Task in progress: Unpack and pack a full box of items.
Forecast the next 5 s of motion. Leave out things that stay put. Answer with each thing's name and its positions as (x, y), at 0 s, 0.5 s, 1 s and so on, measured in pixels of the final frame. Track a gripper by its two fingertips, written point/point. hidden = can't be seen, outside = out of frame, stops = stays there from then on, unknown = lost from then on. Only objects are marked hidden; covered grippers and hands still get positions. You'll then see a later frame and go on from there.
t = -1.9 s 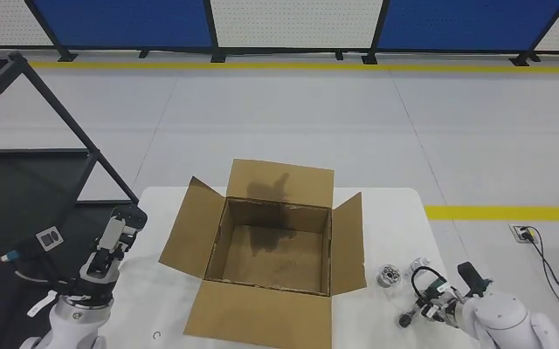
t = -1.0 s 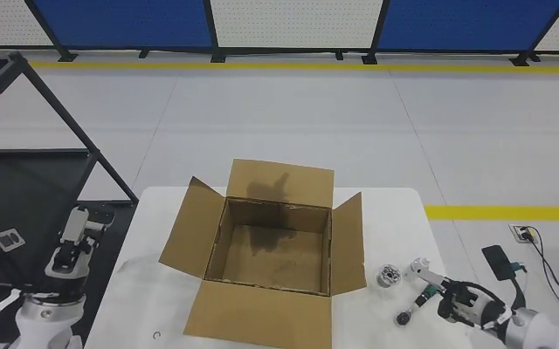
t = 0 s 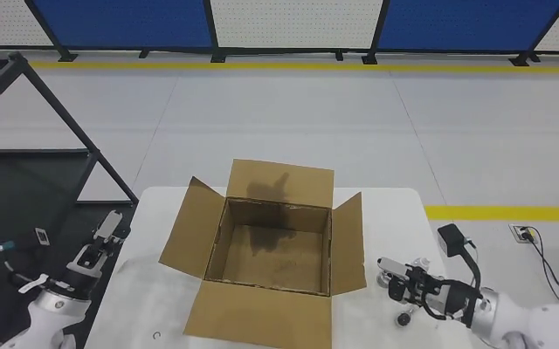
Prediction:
robot's left gripper: (119, 222)/(116, 213) (151, 225)/(155, 215) (161, 234)/(169, 225) (168, 233)/(179, 225) (156, 222)/(158, 213) stops
robot's right gripper: (379, 260)/(393, 285) (360, 250)/(365, 277) (353, 246)/(359, 274) (347, 239)/(353, 267) (400, 243)/(408, 276) (436, 250)/(445, 289) (414, 268)/(449, 316) (400, 278)/(442, 321) (406, 281)/(451, 322) (408, 280)/(454, 319) (410, 283)/(446, 309)

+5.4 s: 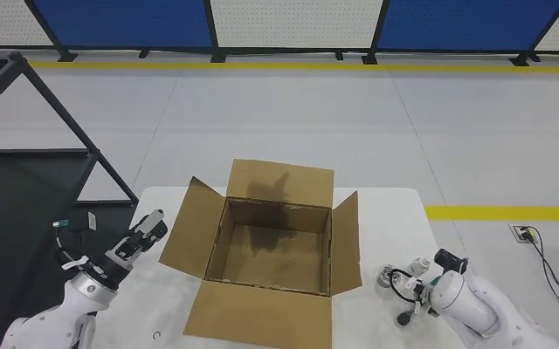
green-handled ratchet wrench: (421, 301) (421, 300) (431, 293) (441, 286) (442, 268) (413, 236) (377, 220) (351, 217) (295, 221) (266, 232) (263, 238)
robot's left gripper: (159, 221)/(159, 212) (159, 221)/(159, 212) (159, 221)/(159, 212) (159, 221)/(159, 212) (159, 222)/(161, 213) (152, 226)/(155, 210) (142, 230)/(139, 212) (143, 230)/(143, 211) (134, 230)/(132, 210) stops
robot's right gripper: (415, 291)/(437, 306) (415, 296)/(431, 306) (429, 293)/(433, 296) (442, 276)/(445, 280) (441, 275)/(444, 279) (411, 228)/(415, 228) (371, 217)/(376, 215) (349, 217)/(354, 214) (280, 207)/(284, 204) (245, 228)/(248, 224) (248, 227)/(251, 224)

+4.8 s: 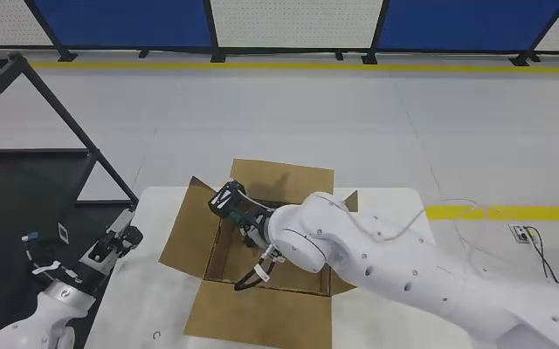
green-handled ratchet wrench: (260, 235) (266, 243) (275, 249) (284, 254) (288, 259) stops
robot's right gripper: (245, 228)/(248, 224) (260, 239)/(263, 236) (270, 246)/(272, 244) (281, 254)/(284, 251) (284, 257)/(287, 255) (281, 260)/(290, 253) (266, 243)/(278, 233) (247, 224)/(266, 207) (235, 206)/(264, 174) (237, 211)/(271, 173) (226, 198)/(259, 156)

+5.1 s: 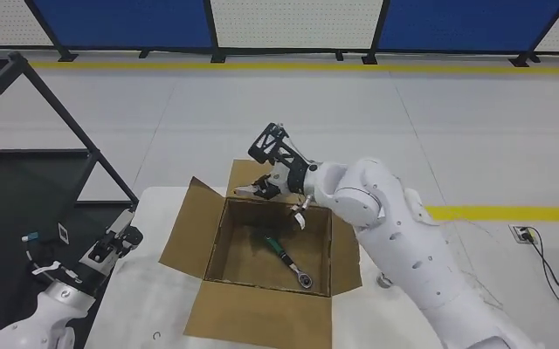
round silver metal part: (389, 277) (389, 277) (389, 277) (389, 277) (389, 277) (389, 277) (389, 277) (390, 263) (393, 245) (379, 234) (340, 232)
robot's right gripper: (236, 193)/(269, 150) (323, 231)/(364, 179) (388, 276)/(437, 234) (393, 285)/(441, 243) (381, 304)/(416, 262) (372, 301)/(408, 269) (370, 294)/(407, 267) (369, 288)/(401, 266) (384, 262)/(400, 251) (359, 236)/(377, 216) (291, 239)/(304, 218)

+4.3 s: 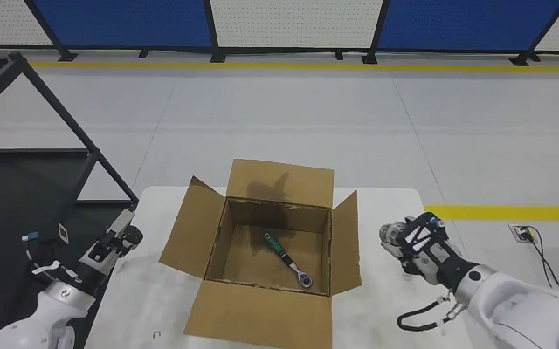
round silver metal part: (394, 235) (356, 233) (317, 231) (293, 232) (291, 236) stops
robot's right gripper: (384, 240)/(403, 224) (312, 237)/(327, 215) (285, 236)/(298, 218) (285, 237)/(298, 220) (280, 243)/(293, 228) (286, 243)/(299, 230) (282, 243)/(299, 228) (276, 244)/(305, 217) (270, 248)/(309, 213) (318, 246)/(376, 212) (390, 264)/(453, 255)

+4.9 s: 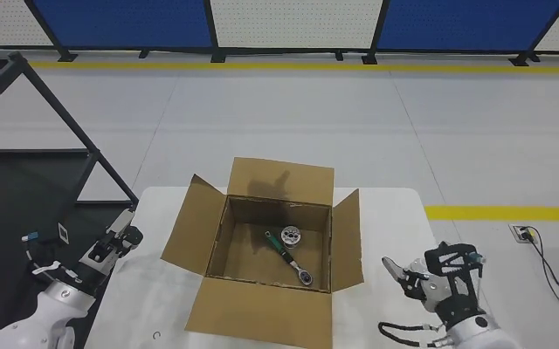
small white bottle: (418, 268) (418, 268) (418, 267) (409, 254) (385, 221) (334, 200) (279, 214) (251, 227) (252, 233) (247, 233) (244, 232)
robot's left gripper: (133, 230)/(129, 211) (133, 230)/(129, 211) (133, 230)/(129, 211) (133, 230)/(129, 211) (133, 230)/(129, 211) (125, 231)/(118, 211) (118, 232)/(110, 211) (114, 231)/(105, 209) (114, 231)/(105, 209) (114, 234)/(107, 211) (119, 232)/(113, 209)
robot's right gripper: (381, 261)/(446, 246) (401, 270)/(456, 273) (396, 267)/(444, 272) (410, 255)/(420, 256) (387, 216)/(399, 214) (317, 186)/(329, 181) (269, 208)/(279, 200) (243, 232)/(251, 225) (246, 236)/(254, 229) (240, 237)/(247, 230) (236, 231)/(243, 223)

